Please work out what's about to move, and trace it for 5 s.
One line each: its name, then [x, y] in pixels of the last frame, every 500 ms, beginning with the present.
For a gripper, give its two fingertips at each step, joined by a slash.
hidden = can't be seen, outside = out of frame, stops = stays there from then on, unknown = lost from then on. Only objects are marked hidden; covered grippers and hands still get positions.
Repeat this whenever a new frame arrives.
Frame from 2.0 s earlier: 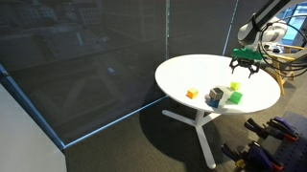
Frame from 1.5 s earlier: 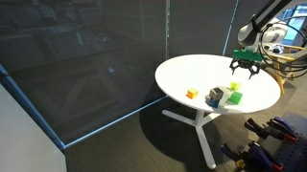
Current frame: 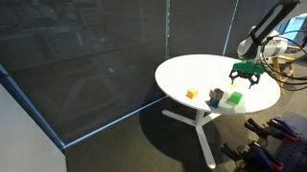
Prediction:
green cube: [236, 97] [236, 97] [236, 97] [236, 97] [236, 97] [236, 97] [236, 97] [237, 98] [237, 98] [238, 96] [240, 93]
gripper: [249, 89]/[233, 84] [248, 92]/[232, 88] [247, 95]/[231, 91] [247, 96]/[232, 92] [247, 97]/[231, 92] [247, 97]/[232, 93] [247, 98]/[232, 94] [243, 98]/[234, 95] [244, 98]/[235, 95] [245, 96]/[236, 93] [246, 93]/[237, 90]

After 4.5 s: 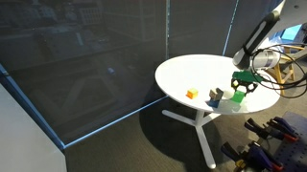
green cube: [238, 97] [240, 93] [242, 89] [243, 85] [244, 82] [239, 82] [233, 82] [230, 82] stops
gripper: [245, 96]/[235, 94] [246, 93]/[237, 90] [249, 89]/[239, 87] [250, 84]/[241, 82] [251, 81]/[241, 80] [244, 81]/[235, 80] [238, 81]/[229, 80] [234, 80]/[225, 80] stops

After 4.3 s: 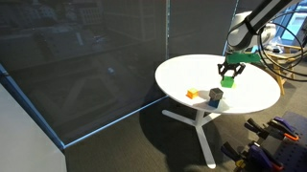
green cube: [227, 82] [228, 82] [228, 82] [227, 82] [225, 79] [223, 77] [219, 77] [217, 78] [217, 80] [218, 82] [219, 84]
gripper: [232, 80]/[223, 80] [232, 80]/[223, 81] [232, 80]/[223, 81] [233, 80]/[223, 80] [232, 78]/[223, 77] [228, 75]/[219, 75] [224, 75]/[215, 76] [221, 75]/[213, 76] [220, 77]/[213, 79] [222, 79]/[214, 81] [222, 80]/[215, 82]

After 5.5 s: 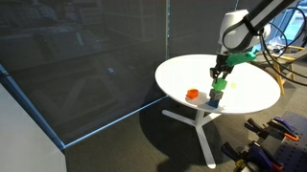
gripper: [223, 81]/[215, 83] [223, 81]/[215, 83] [223, 82]/[216, 85] [225, 82]/[215, 85] [226, 80]/[214, 84] [224, 77]/[211, 81] [218, 72]/[204, 75] [215, 69]/[202, 72] [216, 65]/[203, 69] [220, 61]/[207, 65] [223, 60]/[210, 64]

